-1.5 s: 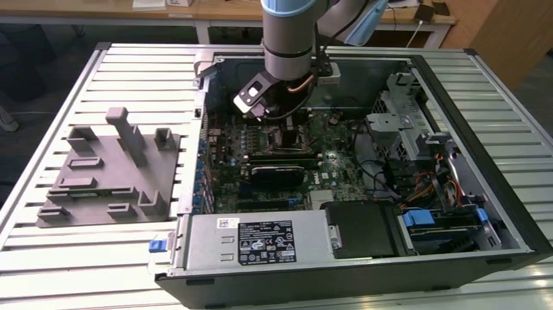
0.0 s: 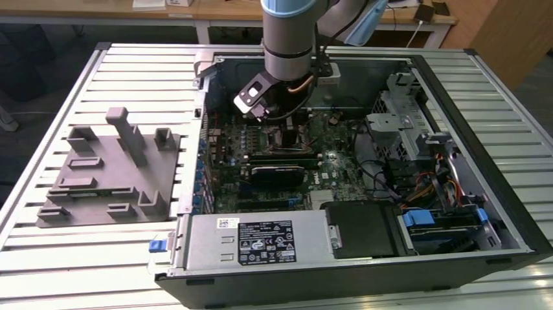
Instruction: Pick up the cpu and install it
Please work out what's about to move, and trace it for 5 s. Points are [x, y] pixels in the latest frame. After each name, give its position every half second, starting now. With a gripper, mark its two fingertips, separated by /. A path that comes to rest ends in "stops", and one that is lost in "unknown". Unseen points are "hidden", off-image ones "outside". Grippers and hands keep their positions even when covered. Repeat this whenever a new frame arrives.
gripper: [287, 151]/[285, 133] [287, 150]/[285, 132] [287, 148]/[285, 130] [287, 148]/[285, 130] [287, 146]/[285, 133] [286, 142]/[286, 137] stops

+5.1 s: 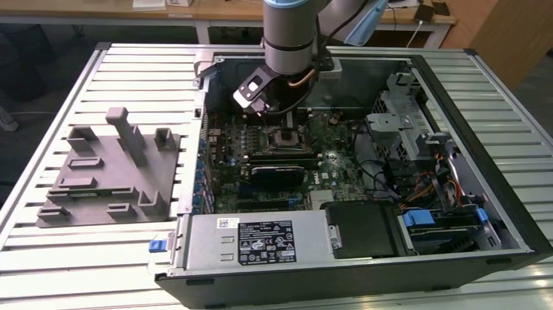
gripper: [286, 140]/[286, 140] [286, 137]/[286, 137] [287, 132]/[287, 132] [288, 126]/[288, 126] [290, 121]/[290, 121] [290, 120]/[290, 119] [290, 120]/[290, 119] [290, 120]/[290, 119] [290, 118]/[290, 117] [290, 117]/[290, 117] [296, 117]/[296, 117]

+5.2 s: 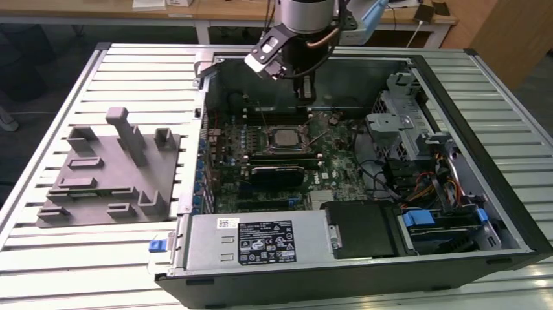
gripper: [300, 117]/[300, 117] [309, 117]/[309, 116] [319, 117]/[319, 116] [328, 116]/[328, 116] [333, 117]/[333, 117] [335, 119]/[335, 119] [333, 122]/[333, 122] [333, 124]/[333, 123] [332, 126]/[332, 126] [331, 127]/[331, 127] [326, 127]/[326, 127]

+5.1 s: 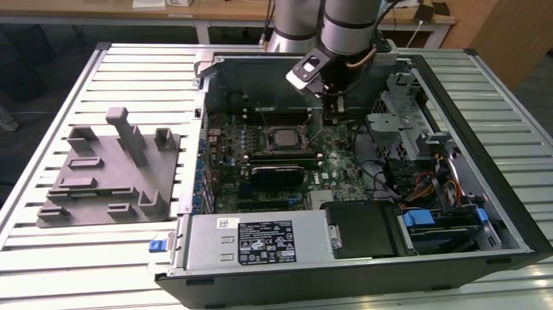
metal CPU socket retention frame: [314, 127] [310, 126] [307, 125] [304, 125] [295, 131] [286, 138] stops
gripper: [325, 127]/[325, 127] [320, 127]/[320, 127] [314, 127]/[314, 127] [312, 127]/[312, 127] [310, 127]/[310, 127] [309, 127]/[309, 127] [309, 127]/[309, 127] [304, 127]/[304, 127] [299, 128]/[299, 128] [296, 130]/[296, 130] [292, 132]/[292, 131]

